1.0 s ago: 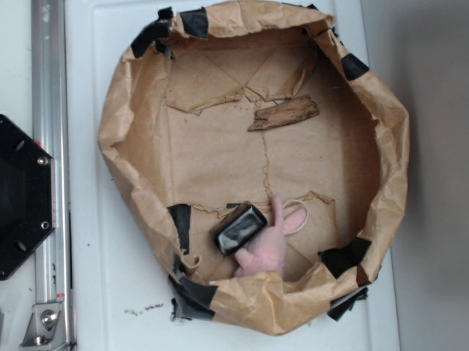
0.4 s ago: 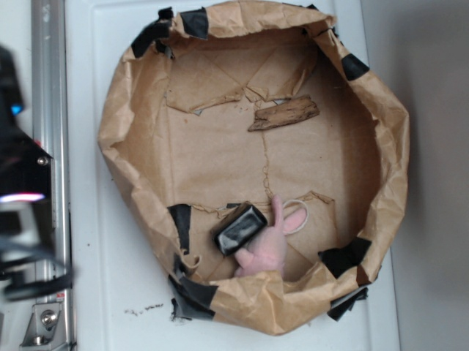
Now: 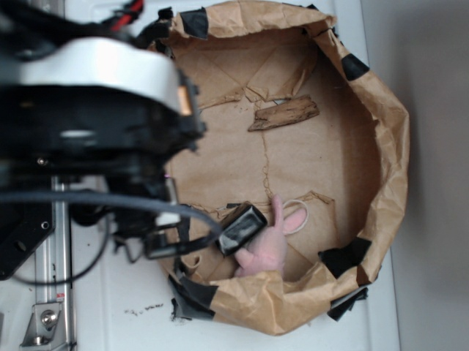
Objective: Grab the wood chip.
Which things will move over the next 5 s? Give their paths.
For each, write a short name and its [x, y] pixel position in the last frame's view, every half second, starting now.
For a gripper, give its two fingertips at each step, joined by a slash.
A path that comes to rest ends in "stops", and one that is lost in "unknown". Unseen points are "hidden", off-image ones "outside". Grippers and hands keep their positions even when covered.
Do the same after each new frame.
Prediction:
black robot gripper: [128, 165]/[128, 99] [222, 142]/[217, 80] [249, 121]/[238, 62] [245, 122]/[230, 65] [282, 128]/[260, 77] [319, 125]/[297, 77] [315, 132]/[297, 80] [292, 136]/[277, 84] [275, 139]/[263, 87] [271, 140]/[261, 88] [281, 138]/[273, 88]

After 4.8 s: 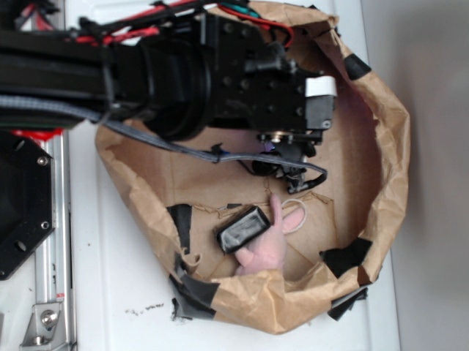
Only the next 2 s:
black robot gripper: [280, 139]/[271, 88] [282, 138]/[276, 89] [286, 130]/[282, 99] [286, 124]/[283, 102] [258, 116]/[259, 94]

